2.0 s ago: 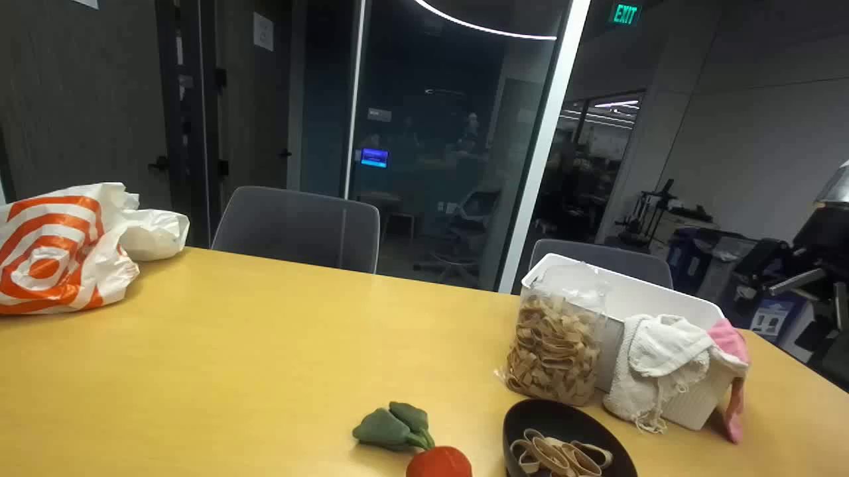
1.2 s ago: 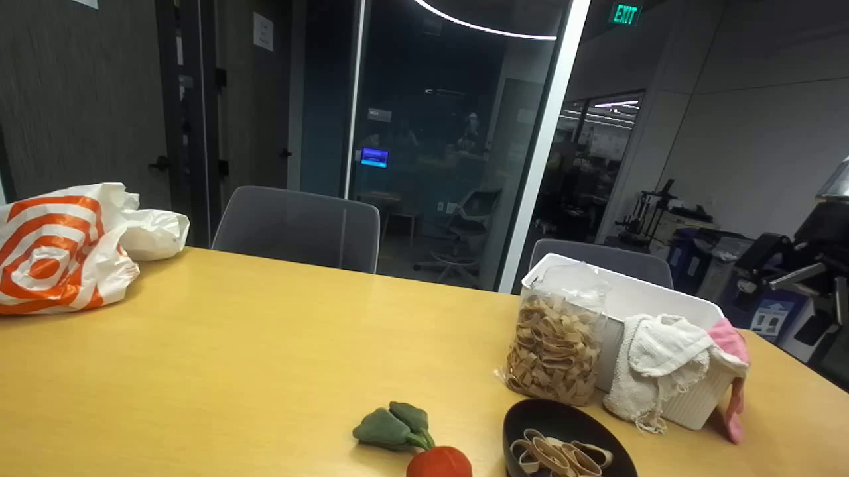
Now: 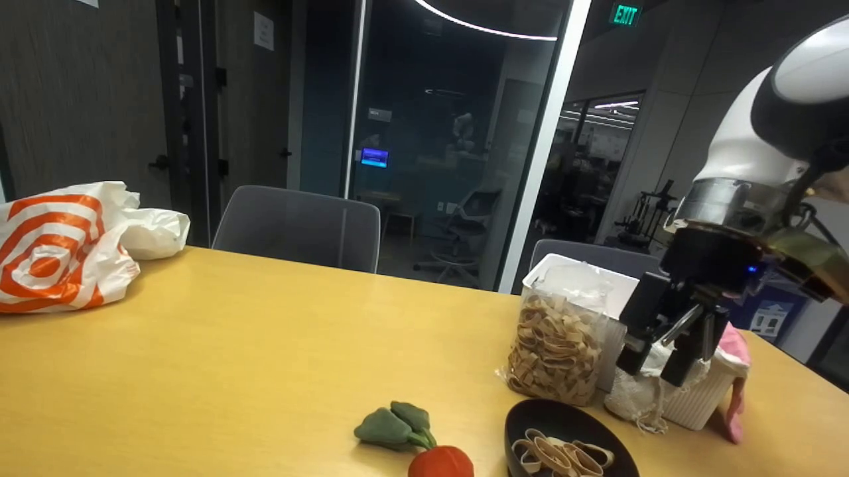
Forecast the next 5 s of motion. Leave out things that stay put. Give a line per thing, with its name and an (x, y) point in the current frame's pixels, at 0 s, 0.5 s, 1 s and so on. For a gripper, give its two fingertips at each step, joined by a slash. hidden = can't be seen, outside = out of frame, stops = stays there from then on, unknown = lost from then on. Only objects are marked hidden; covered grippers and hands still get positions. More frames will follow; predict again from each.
bunch of tan rubber bands: (568, 457) (568, 457) (568, 457) (568, 457) (568, 457) (569, 458) (569, 458) (573, 453) (597, 429) (600, 366) (604, 302)
gripper: (669, 381)/(630, 376) (640, 403)/(607, 411) (638, 419)/(608, 431) (623, 446)/(591, 461) (595, 452)/(563, 472) (592, 454)/outside (586, 468)/outside (579, 469)/(576, 471) (598, 437)/(594, 438) (619, 348)/(615, 348) (615, 290)/(611, 290)

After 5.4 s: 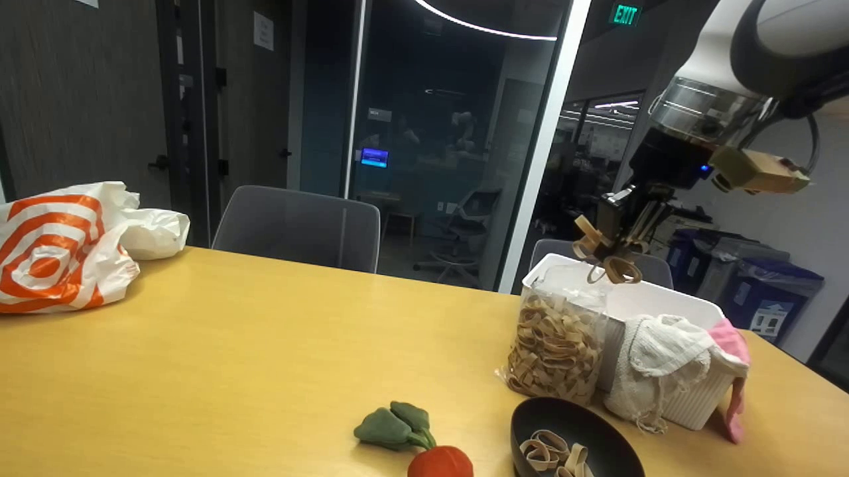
bunch of tan rubber bands: (606, 252) (589, 267) (591, 280) (589, 287) (584, 291) (583, 299) (583, 306) stops
gripper: (605, 257)/(601, 258) (587, 270)/(583, 272) (599, 275)/(596, 277) (586, 289)/(583, 291) (581, 289)/(576, 293) (592, 281)/(569, 295) (598, 272)/(567, 290) (624, 272)/(589, 282) (638, 329)/(603, 330) (613, 398)/(578, 413) (603, 417)/(570, 440)

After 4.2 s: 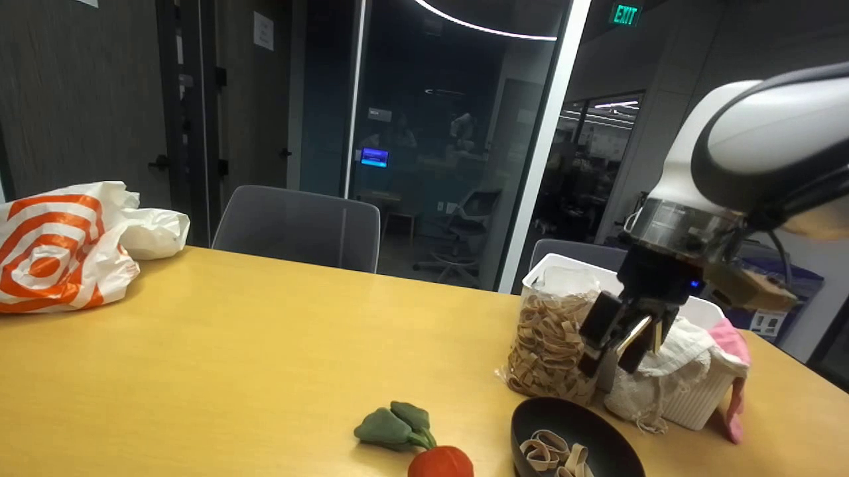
small bunch of tan rubber bands: (561, 456) (561, 456) (561, 456) (561, 456) (557, 459) (555, 460) (558, 453) (562, 443) (582, 382) (594, 316) (581, 279)
gripper: (625, 365)/(590, 371) (611, 405)/(576, 423) (597, 425)/(565, 449) (588, 446)/(556, 470) (576, 453)/outside (566, 461)/(546, 476) (556, 459)/(554, 460) (568, 445)/(566, 445) (588, 387)/(586, 387) (605, 312)/(604, 313) (581, 276)/(580, 276)

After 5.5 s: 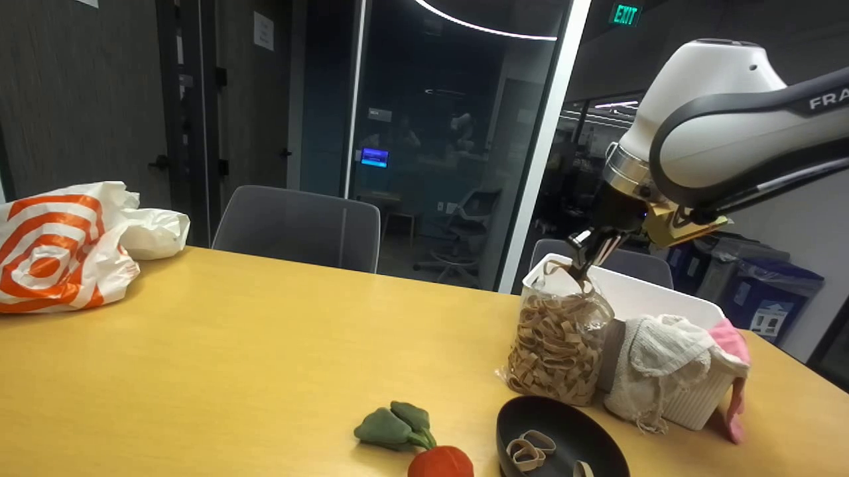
small bunch of tan rubber bands: (573, 281) (573, 288) (572, 294) (572, 299) (572, 299) (572, 299) (572, 299) hidden hidden hidden hidden
gripper: (574, 272)/(573, 273) (584, 268)/(574, 272) (599, 261)/(569, 271) (619, 287)/(587, 288) (623, 301)/(590, 300) (617, 328)/(584, 330) (581, 374)/(554, 390) (561, 402)/(541, 427) (544, 432)/(525, 461) (536, 444)/(524, 464) (536, 456)/(534, 460)

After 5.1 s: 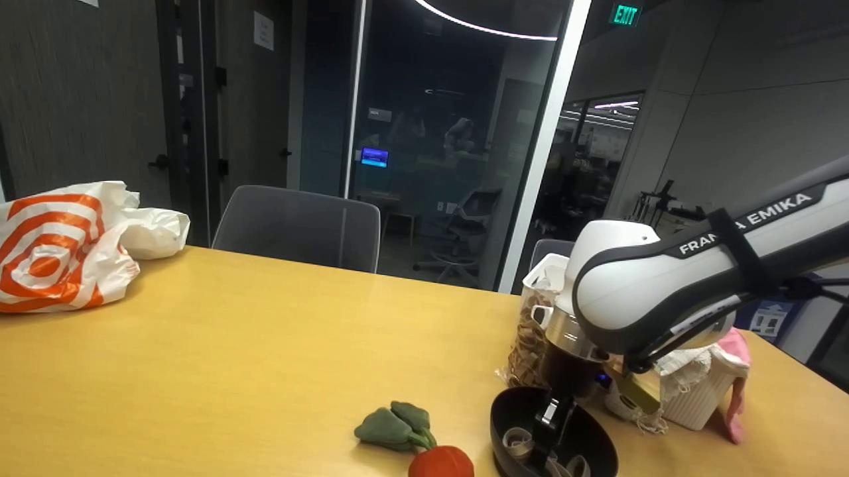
tan rubber band: (536, 456) (576, 433) (617, 367) (617, 312) (594, 276) (583, 281) (581, 281) (584, 277) (584, 277) hidden hidden
gripper: (539, 456)/(537, 459) (572, 433)/(570, 436) (610, 366)/(609, 369) (621, 293)/(620, 296) (589, 270)/(587, 274) (578, 272)/(574, 280) (585, 252)/(574, 273) (611, 268)/(602, 285) (598, 344)/(592, 360) (585, 416)/(574, 433) (586, 426)/(575, 443)

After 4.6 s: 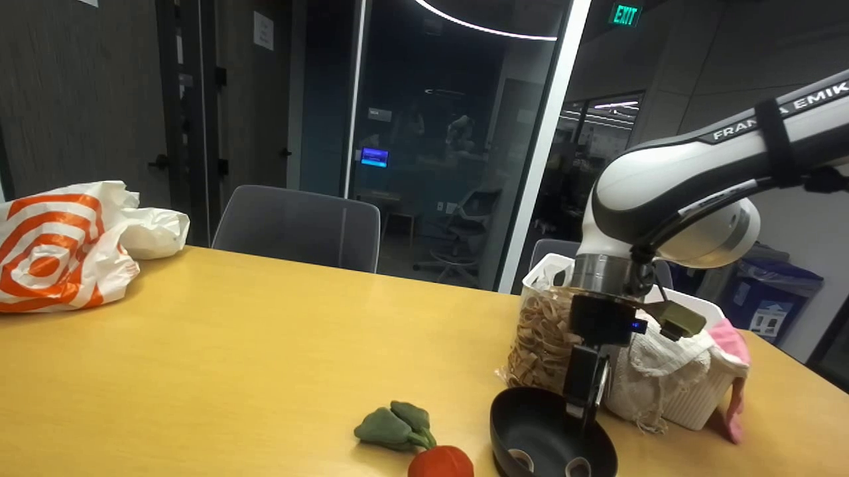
gripper: (586, 421)/(575, 437) (587, 430)/(576, 447) (585, 445)/(573, 468) (574, 460)/outside (578, 455)/outside (569, 442)/(539, 448) (573, 444)/(532, 445) (581, 464)/(535, 467) outside outside outside

